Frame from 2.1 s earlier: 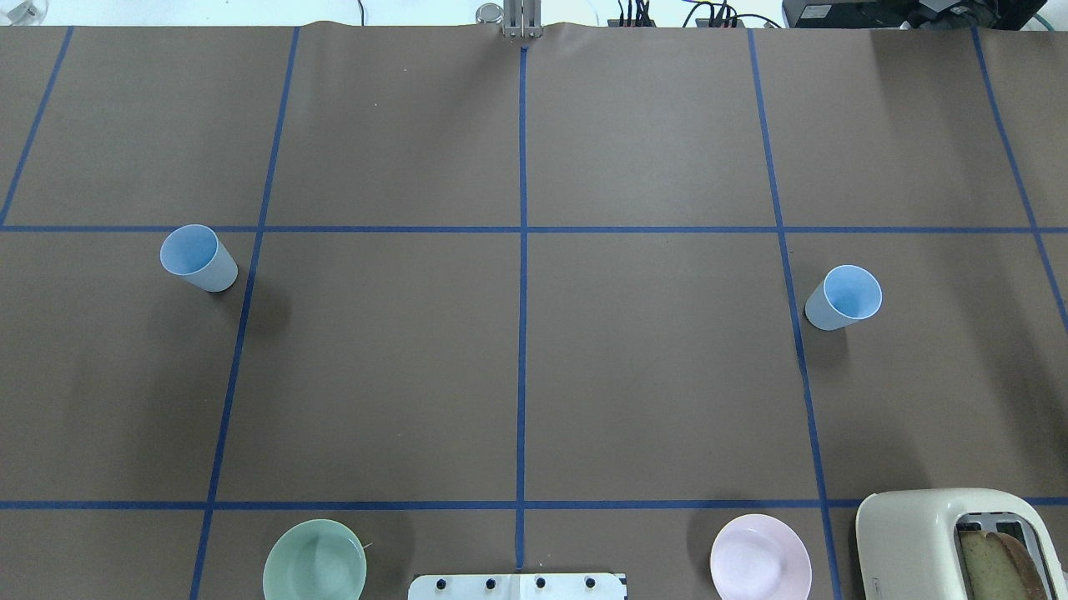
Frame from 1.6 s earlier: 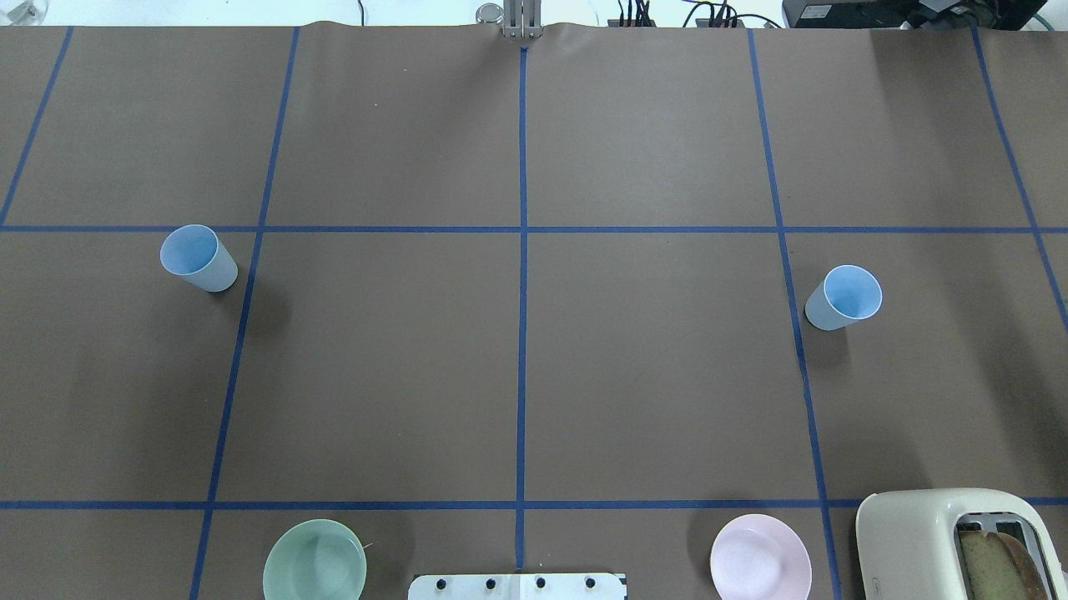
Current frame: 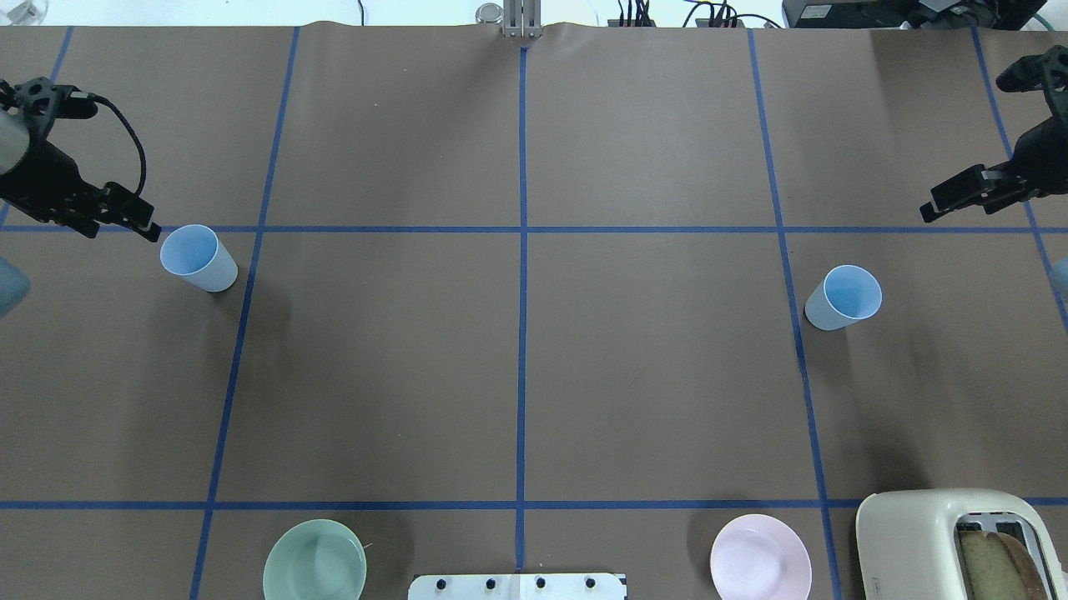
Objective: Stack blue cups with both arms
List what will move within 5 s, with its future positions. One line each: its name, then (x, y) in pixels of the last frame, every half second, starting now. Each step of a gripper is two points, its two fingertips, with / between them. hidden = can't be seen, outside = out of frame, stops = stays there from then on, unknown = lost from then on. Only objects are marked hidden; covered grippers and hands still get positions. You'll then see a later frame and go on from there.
light blue cup: (199, 258) (199, 258) (199, 258) (199, 258) (215, 249) (262, 215) (337, 220) (415, 228) (454, 239) (471, 252) (488, 264)
robot's left gripper: (98, 232)/(155, 236) (134, 252)/(184, 256) (157, 257)/(191, 260) (171, 256)/(191, 257) (192, 247)/(194, 247) (237, 216)/(238, 216) (327, 224)/(328, 224) (396, 234)/(398, 234) (433, 232)/(434, 232) (443, 246)/(444, 246) (463, 266)/(465, 265)
robot's right gripper: (926, 215)/(984, 207) (917, 236)/(974, 226) (910, 243)/(967, 233) (901, 247)/(957, 236) (897, 251)/(953, 241) (900, 269)/(952, 257) (884, 287)/(935, 274) (874, 297)/(917, 285) (863, 291)/(897, 281) (850, 288)/(881, 279) (858, 290)/(872, 286)

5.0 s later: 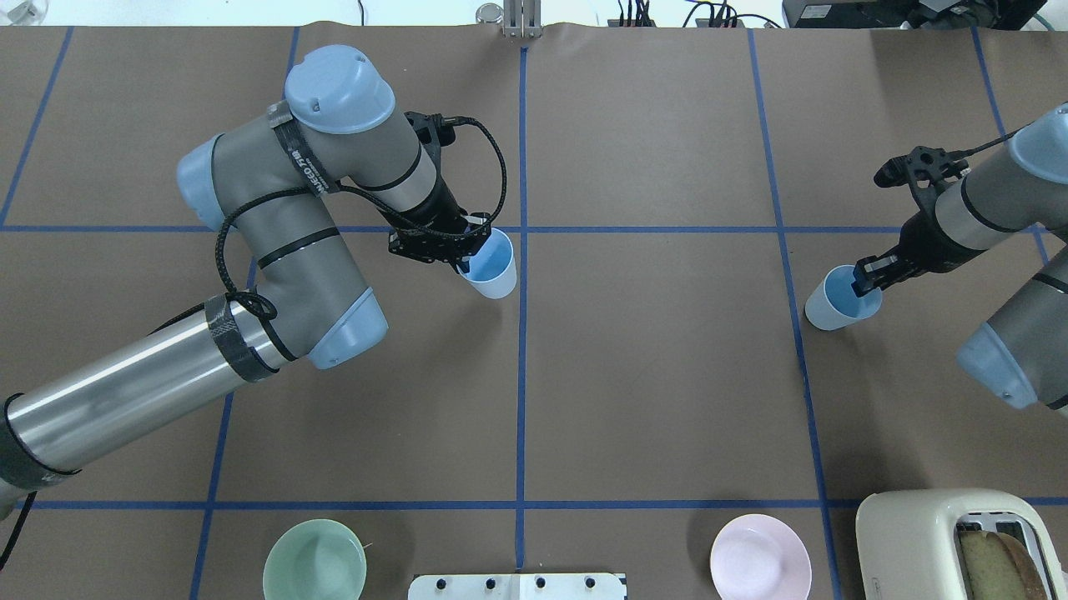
light blue cup: (487, 263) (500, 277) (512, 291) (521, 299) stops
robot's left gripper: (462, 264)/(463, 264) (478, 282)/(479, 282) (489, 294)/(491, 294) (494, 299)/(496, 299) (490, 299)/(505, 298) (477, 299)/(517, 296) stops
robot's right gripper: (857, 290)/(873, 285) (863, 289)/(870, 287) (856, 283)/(862, 282) (844, 276)/(849, 274) (840, 268)/(844, 267) (844, 268)/(849, 267) (851, 269)/(877, 263) (846, 278)/(888, 266) (841, 285)/(879, 274) (843, 287)/(871, 278) (845, 285)/(867, 278)

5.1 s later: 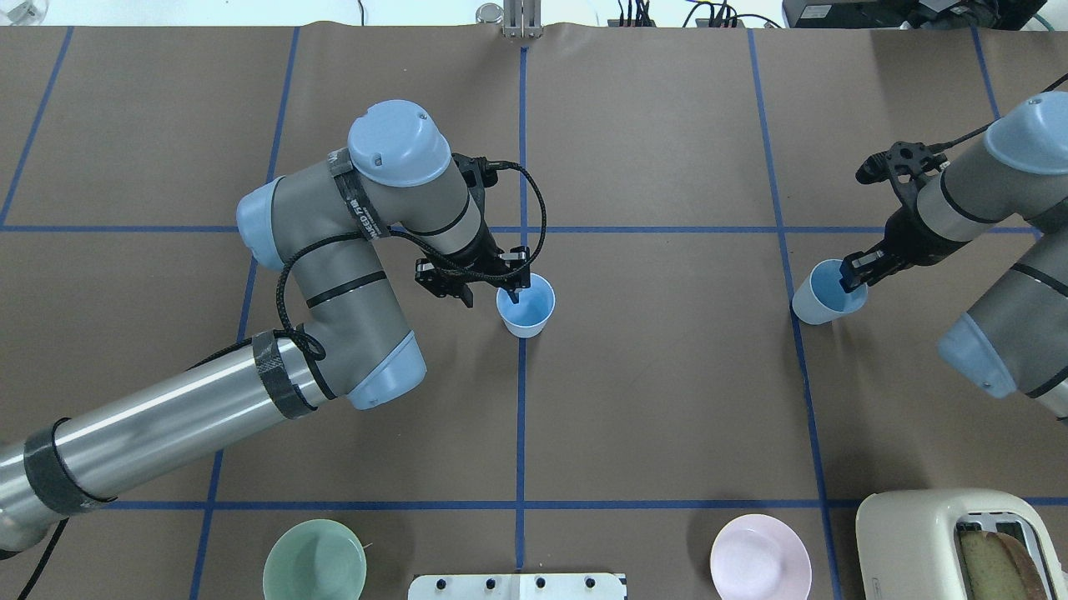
light blue cup: (829, 292) (826, 293) (806, 279) (774, 258) (711, 255) (631, 266) (568, 289) (532, 284) (532, 280) (526, 287) (526, 290)
robot's left gripper: (472, 298)/(513, 294) (471, 298)/(513, 294) (465, 292)/(507, 288) (422, 273)/(465, 270) (355, 247)/(397, 246) (221, 207)/(262, 211) (149, 209)/(188, 219) stops
robot's right gripper: (845, 286)/(865, 279) (847, 286)/(849, 286) (833, 276)/(834, 276) (798, 250)/(800, 250) (734, 245)/(736, 245) (658, 264)/(659, 263) (590, 287)/(592, 286) (559, 277)/(560, 276) (559, 274)/(561, 273) (553, 281)/(555, 280) (554, 283)/(556, 282)

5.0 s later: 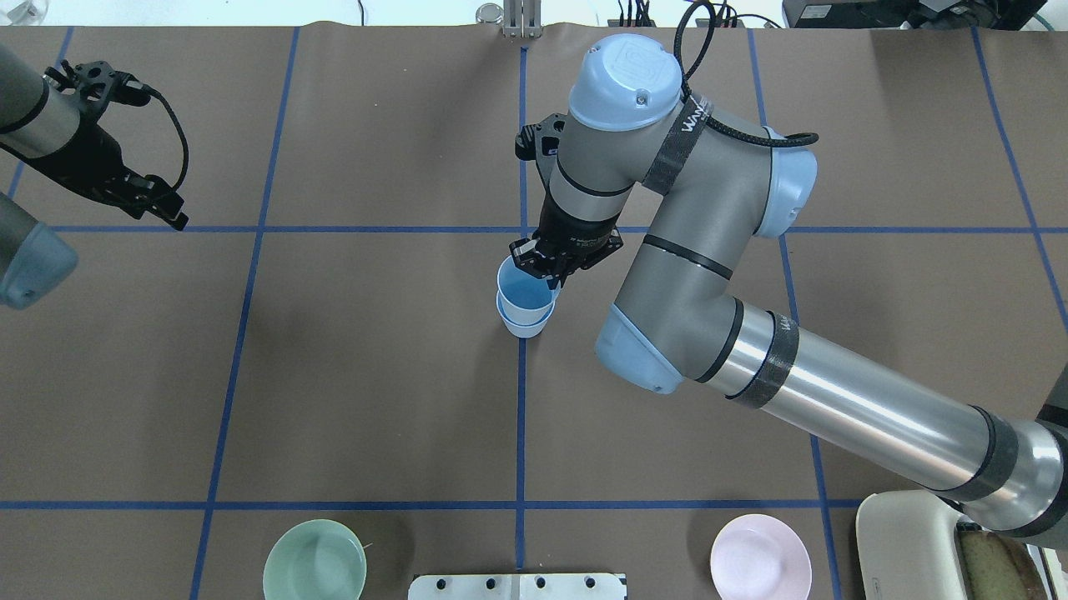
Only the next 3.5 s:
robot's left gripper: (143, 213)/(182, 224) (144, 213)/(183, 224) (141, 209)/(181, 219) (91, 160)/(134, 169) outside/(34, 131) outside outside outside
robot's right gripper: (554, 283)/(556, 282) (554, 281)/(557, 280) (532, 277)/(576, 273) (571, 213)/(636, 212) (696, 122)/(760, 127) (898, 100)/(967, 103) outside outside

